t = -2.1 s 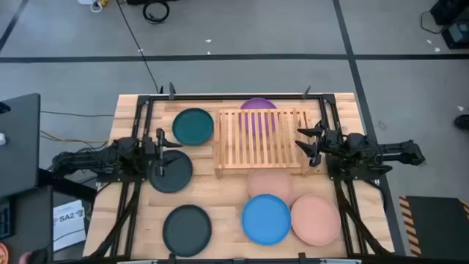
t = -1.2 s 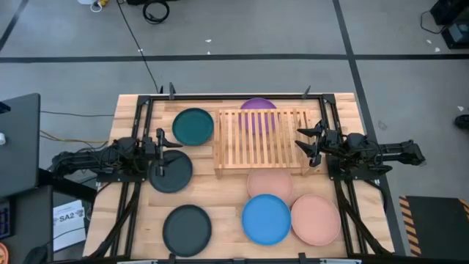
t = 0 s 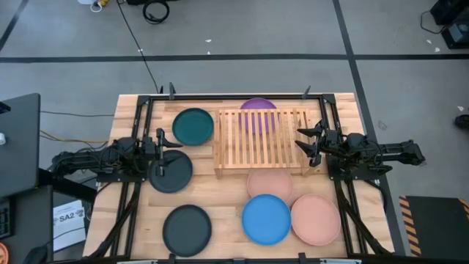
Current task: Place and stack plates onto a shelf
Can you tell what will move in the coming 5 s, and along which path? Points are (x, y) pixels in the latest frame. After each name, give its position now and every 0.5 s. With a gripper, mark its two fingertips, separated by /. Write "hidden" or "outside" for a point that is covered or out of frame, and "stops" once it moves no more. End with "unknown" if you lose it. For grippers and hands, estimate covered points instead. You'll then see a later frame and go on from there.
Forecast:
robot's right gripper: (295, 140)/(297, 130) (302, 138)/(301, 128) (310, 140)/(306, 130) (287, 155)/(284, 145) (268, 183)/(268, 172) (275, 208)/(277, 198) (287, 208)/(292, 199) (288, 209)/(293, 200) (287, 209)/(292, 201) (285, 210)/(290, 203) (286, 208)/(288, 205)

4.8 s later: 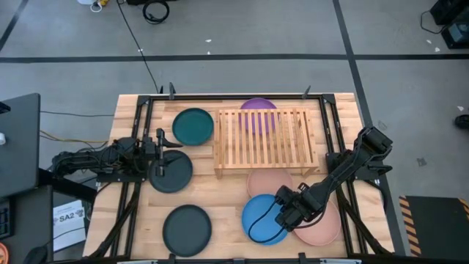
blue plate: (266, 219) (270, 224) (269, 225) (265, 204) (259, 178) (254, 151) (248, 140) (243, 133) (244, 135) stops
robot's right gripper: (286, 209)/(289, 204) (287, 207)/(287, 207) (286, 207)/(286, 207) (284, 201)/(284, 201) (287, 174)/(287, 174) (275, 141)/(275, 141) (262, 130)/(262, 130) stops

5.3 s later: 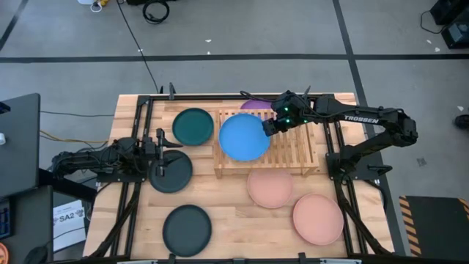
robot's right gripper: (263, 130)/(266, 129) (260, 128)/(264, 126) (257, 118)/(262, 117) (265, 91)/(270, 89) (289, 77)/(294, 77) (283, 91)/(288, 91) (276, 103)/(280, 103) (272, 106)/(277, 106) stops

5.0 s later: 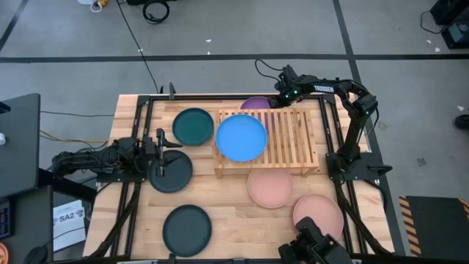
purple plate: (259, 114) (259, 114) (262, 106) (270, 108) (279, 114) (287, 120) (291, 128) (295, 135) (295, 138) (293, 137) (291, 137)
robot's right gripper: (274, 107)/(275, 107) (275, 106)/(275, 106) (278, 99)/(278, 99) (291, 76)/(291, 76) (298, 81)/(298, 81) (305, 117)/(305, 117) (307, 132)/(307, 132) (317, 131)/(317, 131) (311, 125)/(311, 125) stops

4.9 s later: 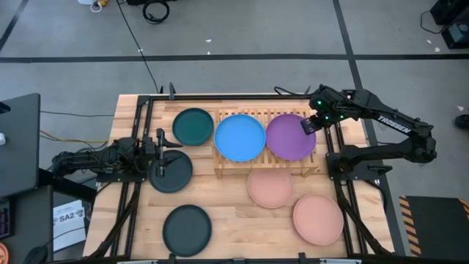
robot's left gripper: (183, 147)/(183, 156) (183, 147)/(183, 156) (182, 143)/(182, 152) (175, 121)/(178, 126) (177, 111)/(183, 115) (175, 109)/(181, 111) (174, 114)/(180, 116) (174, 119)/(180, 121) (175, 120)/(179, 121) (177, 120)/(178, 121) (180, 116)/(180, 116)

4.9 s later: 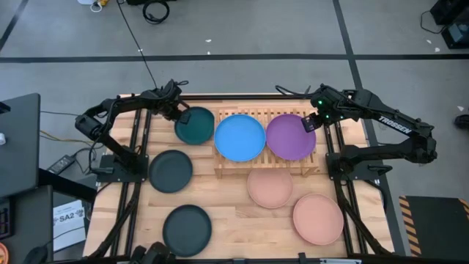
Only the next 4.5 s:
teal green plate: (195, 125) (199, 109) (206, 92) (219, 81) (224, 80) (226, 79) (228, 80) (230, 81) stops
robot's left gripper: (179, 118)/(179, 118) (182, 101)/(182, 101) (187, 85)/(187, 85) (201, 75)/(201, 75) (206, 74)/(206, 74) (206, 74)/(206, 74) (208, 76)/(208, 76) (210, 77)/(210, 77) stops
robot's right gripper: (309, 122)/(315, 120) (309, 122)/(315, 120) (301, 111)/(306, 108) (282, 81)/(288, 79) (257, 76)/(261, 74) (244, 80)/(249, 77) (248, 77)/(253, 75) (250, 77)/(252, 76) (252, 75)/(252, 75) (256, 71)/(256, 71)

